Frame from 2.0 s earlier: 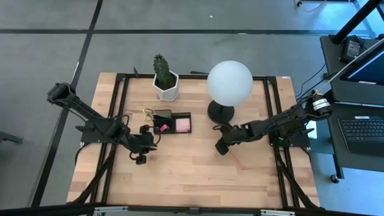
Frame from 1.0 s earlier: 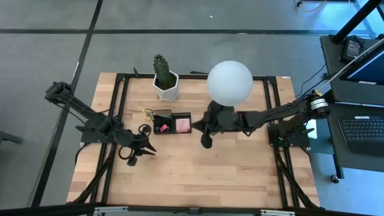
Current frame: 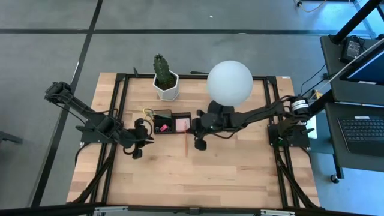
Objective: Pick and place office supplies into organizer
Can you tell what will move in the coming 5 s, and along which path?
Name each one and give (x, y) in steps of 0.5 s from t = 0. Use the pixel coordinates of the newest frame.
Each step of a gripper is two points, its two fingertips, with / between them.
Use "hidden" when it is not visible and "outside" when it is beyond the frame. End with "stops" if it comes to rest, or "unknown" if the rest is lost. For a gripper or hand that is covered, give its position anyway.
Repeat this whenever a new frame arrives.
orange pencil: (186, 139) (186, 139) (186, 139) (186, 139) (186, 139) (186, 139) (186, 139) (186, 139) (185, 139) (181, 134) (171, 118)
robot's left gripper: (154, 140)/(154, 142) (154, 140)/(154, 143) (154, 140)/(154, 143) (169, 147)/(167, 151) (180, 146)/(177, 150) (186, 145)/(182, 147) (188, 139)/(184, 141) (187, 141)/(183, 142) (187, 140)/(184, 141) (184, 137)/(183, 137) (175, 118)/(175, 118)
robot's right gripper: (185, 132)/(186, 131) (188, 139)/(189, 134) (188, 139)/(191, 136) (194, 150)/(196, 147) (204, 153)/(208, 150) (214, 153)/(217, 150) (221, 158)/(224, 154) (220, 161)/(223, 157) (220, 161)/(223, 157) (219, 158)/(222, 154) (215, 156)/(218, 151)

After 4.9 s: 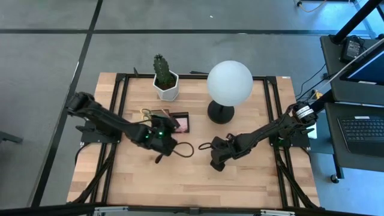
orange pencil: (173, 121) (163, 104) (154, 105) (147, 107) (148, 109) (150, 110) (153, 112) stops
robot's left gripper: (178, 123)/(177, 123) (167, 103)/(167, 104) (155, 103)/(155, 103) (147, 106)/(147, 106) (149, 108)/(148, 108) (149, 108)/(147, 109) (155, 110)/(152, 112) (158, 115)/(157, 120) (153, 117)/(153, 122) (144, 114)/(144, 118) (140, 115)/(139, 118)
robot's right gripper: (216, 156)/(219, 151) (213, 155)/(216, 150) (211, 153)/(214, 148) (210, 153)/(212, 148) (209, 153)/(211, 148) (208, 154)/(211, 148) (208, 154)/(211, 148) (210, 153)/(212, 148) (205, 156)/(206, 149) (204, 152)/(204, 145) (218, 144)/(217, 138)

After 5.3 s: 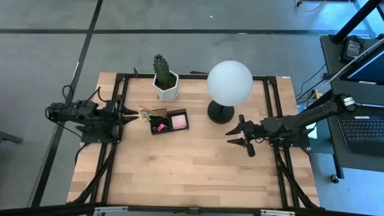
robot's left gripper: (139, 114)/(139, 117) (147, 119)/(147, 122) (149, 120)/(149, 123) stops
robot's right gripper: (227, 141)/(225, 135) (236, 139)/(234, 133) (237, 135)/(236, 129) (237, 125)/(237, 119) (240, 117)/(241, 111) stops

